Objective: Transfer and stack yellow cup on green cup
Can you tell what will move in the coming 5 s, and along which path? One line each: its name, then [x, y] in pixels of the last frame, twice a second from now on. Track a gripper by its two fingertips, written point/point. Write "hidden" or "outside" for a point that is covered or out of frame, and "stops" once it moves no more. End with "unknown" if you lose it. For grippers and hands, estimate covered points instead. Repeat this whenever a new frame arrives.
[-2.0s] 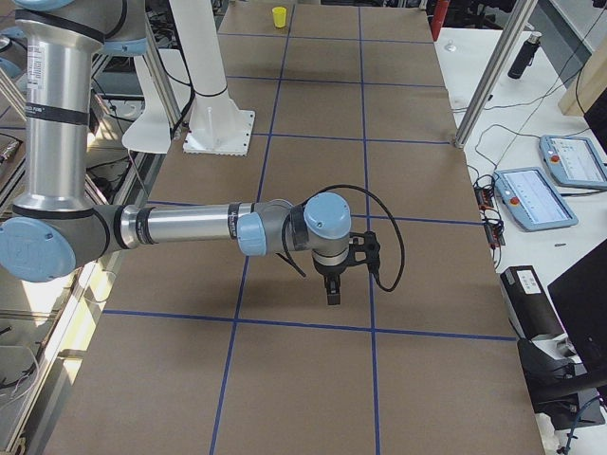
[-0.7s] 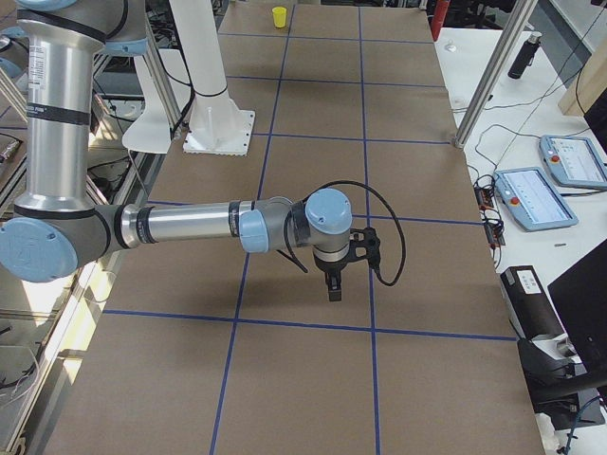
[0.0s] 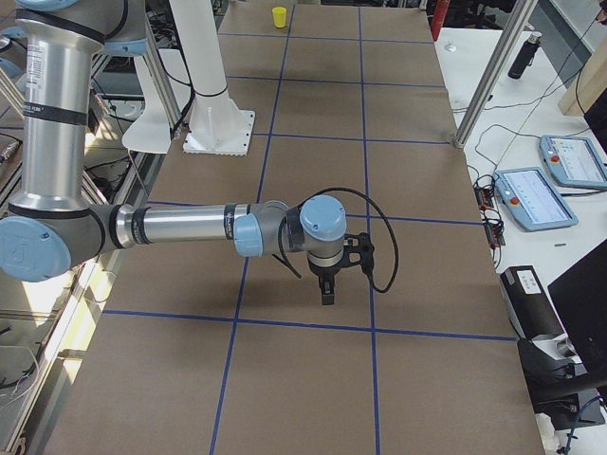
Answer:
robot's left gripper: outside [276, 0]/[290, 10] [272, 15]/[287, 20] [271, 17]/[286, 20] [271, 16]/[286, 18] [270, 18]/[285, 21] [270, 15]/[284, 17] [270, 7]/[281, 9] outside outside outside
robot's right gripper: [324, 264]/[327, 297] [318, 268]/[319, 301] [317, 266]/[319, 299] [317, 267]/[319, 299] [318, 266]/[319, 299] [318, 267]/[319, 300] [318, 267]/[320, 300] [320, 266]/[321, 299] [320, 266]/[322, 298] [322, 261]/[324, 294] [332, 251]/[336, 283]

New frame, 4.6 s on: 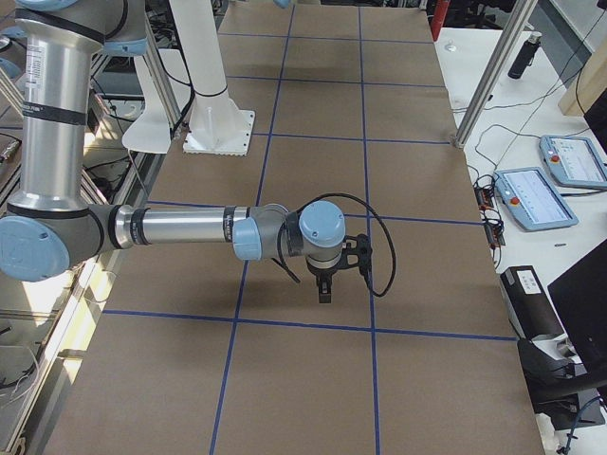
yellow cup: hidden hidden [382, 8] [367, 33] [357, 50] hidden hidden hidden hidden [311, 93] [311, 93]
robot's left gripper: outside outside [383, 10]/[383, 18] [372, 37]/[369, 40] [353, 68]/[348, 71] [328, 92]/[321, 94] [318, 104]/[310, 105] [307, 106]/[294, 106] [313, 105]/[299, 105] stops
robot's right gripper: [324, 260]/[326, 292] [334, 249]/[338, 281] [347, 226]/[349, 255] [364, 153]/[366, 177] [350, 119]/[350, 141] [335, 103]/[336, 124] [329, 91]/[329, 110] [326, 92]/[327, 111] [319, 91]/[320, 109] [316, 93]/[316, 110] [312, 96]/[312, 112]

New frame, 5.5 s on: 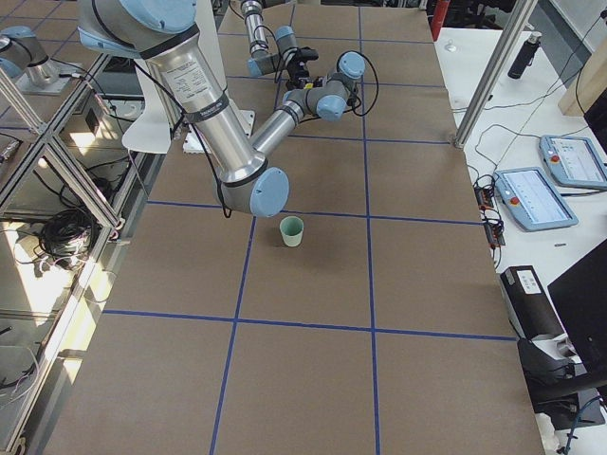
yellow cup: [310, 93] [310, 93] [310, 93] [310, 93] [310, 93] [310, 93] [358, 123] [366, 156] [340, 192] [317, 208] [305, 212]
robot's left gripper: [317, 103]/[303, 104] [316, 104]/[303, 104] [315, 104]/[302, 105] [315, 104]/[301, 104] [315, 104]/[301, 104] [317, 102]/[300, 102] [322, 98]/[306, 98] [346, 78]/[333, 83] [362, 46]/[355, 53] [368, 24]/[363, 31] [367, 20]/[362, 27]
robot's right gripper: [310, 100]/[310, 113] [309, 101]/[309, 110] [309, 102]/[310, 110] [310, 103]/[310, 109] [309, 106]/[309, 107] [315, 109]/[315, 110] [361, 132]/[361, 133] [379, 160]/[380, 161] [346, 201]/[346, 202] [317, 213]/[317, 214] [303, 217]/[304, 217]

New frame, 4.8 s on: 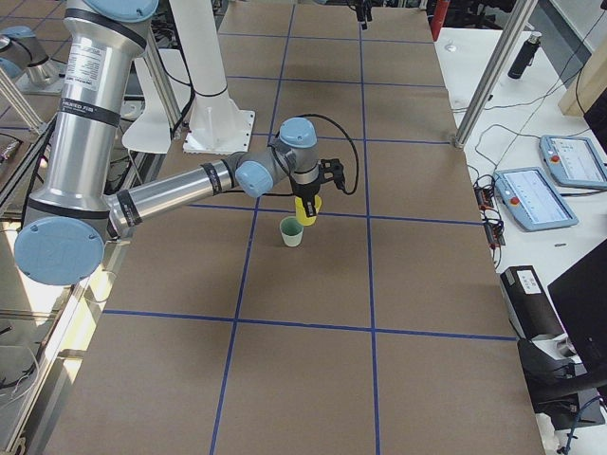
yellow cup: [307, 209] [302, 214] [297, 218] [293, 223] [290, 227] [290, 227] hidden hidden [290, 227] stops
robot's left gripper: [367, 21]/[363, 29] [367, 20]/[362, 27] [367, 19]/[362, 27] [367, 18]/[363, 26] [367, 7]/[362, 16] outside outside outside outside outside outside
robot's right gripper: [308, 215]/[308, 216] [301, 219]/[302, 220] [298, 222]/[298, 223] [300, 215]/[301, 222] [311, 209]/[319, 230] [328, 239]/[341, 266] [318, 276]/[327, 309] [306, 293]/[311, 328] [309, 294]/[311, 329] [314, 295]/[316, 331] [316, 294]/[319, 329]

